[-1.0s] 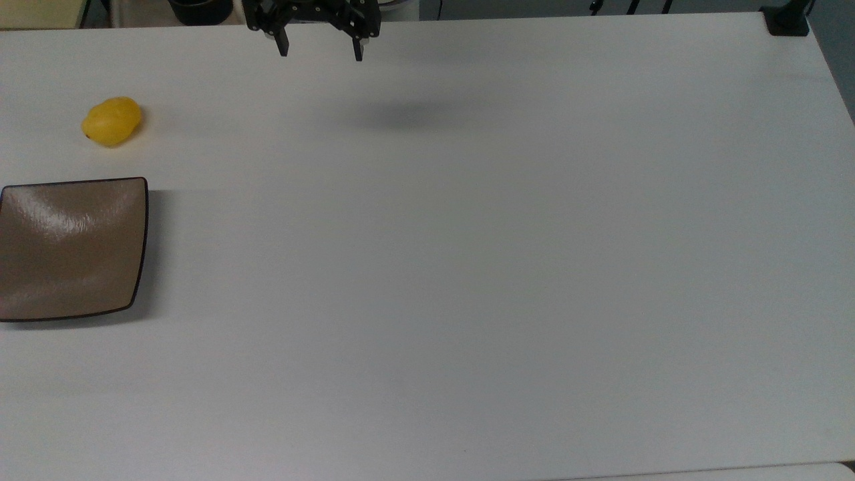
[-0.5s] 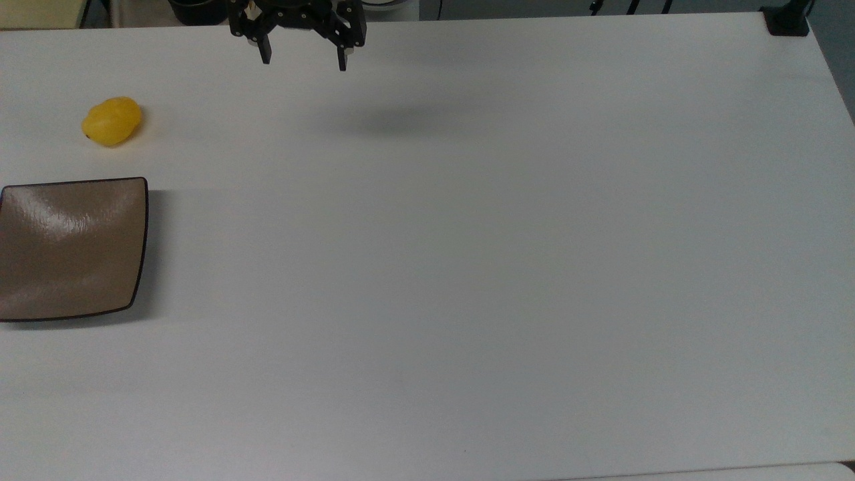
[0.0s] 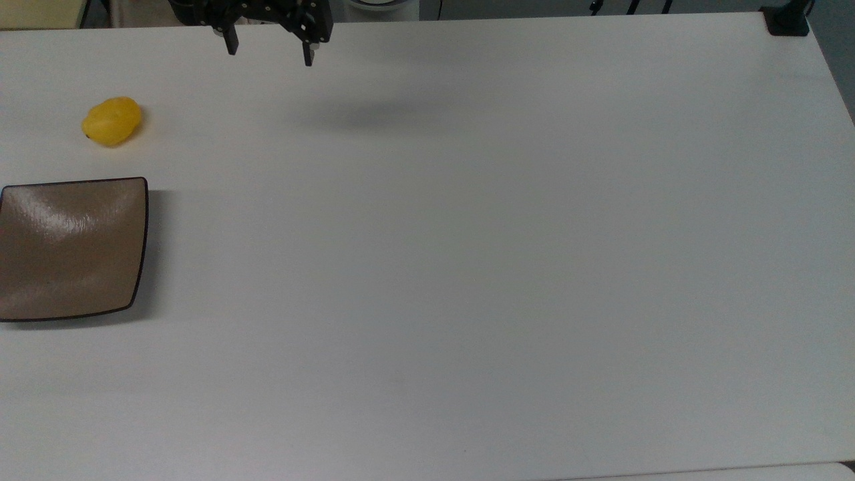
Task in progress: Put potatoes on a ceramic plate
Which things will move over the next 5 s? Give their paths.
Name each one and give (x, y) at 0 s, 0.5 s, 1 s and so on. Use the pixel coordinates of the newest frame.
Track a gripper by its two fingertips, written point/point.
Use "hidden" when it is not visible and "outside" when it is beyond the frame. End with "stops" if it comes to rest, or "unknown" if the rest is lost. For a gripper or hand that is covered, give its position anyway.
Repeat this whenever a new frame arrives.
yellow potato: (112, 122) (112, 122) (112, 122) (112, 122) (112, 122) (112, 122) (110, 125) (99, 124) (75, 116) (37, 128) (24, 167)
gripper: (236, 52)/(306, 62) (141, 43)/(209, 61) (63, 37)/(122, 61) (73, 81)/(122, 104) (75, 94)/(120, 118) (81, 104)/(126, 127) (96, 114)/(131, 132) (93, 116)/(123, 133) (69, 107)/(98, 125) (35, 113)/(59, 129) (22, 171)/(40, 187)

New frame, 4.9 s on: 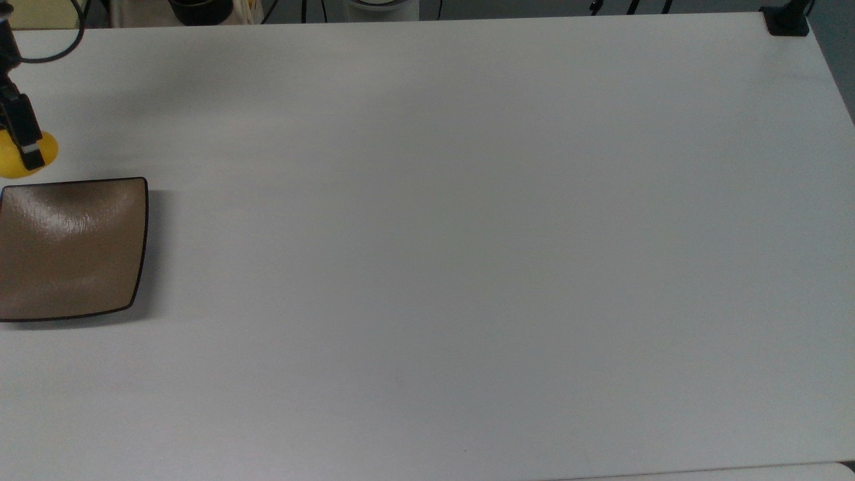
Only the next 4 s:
yellow potato: (20, 152) (34, 204) (53, 225) (70, 239) (78, 240) stops
gripper: (19, 153)/(36, 170) (31, 200)/(50, 218) (26, 195)/(52, 218) (29, 193)/(58, 216) (74, 141)/(122, 162) (129, 72)/(189, 92) (197, 18)/(264, 35) (255, 51)/(322, 60) (265, 57)/(331, 65)

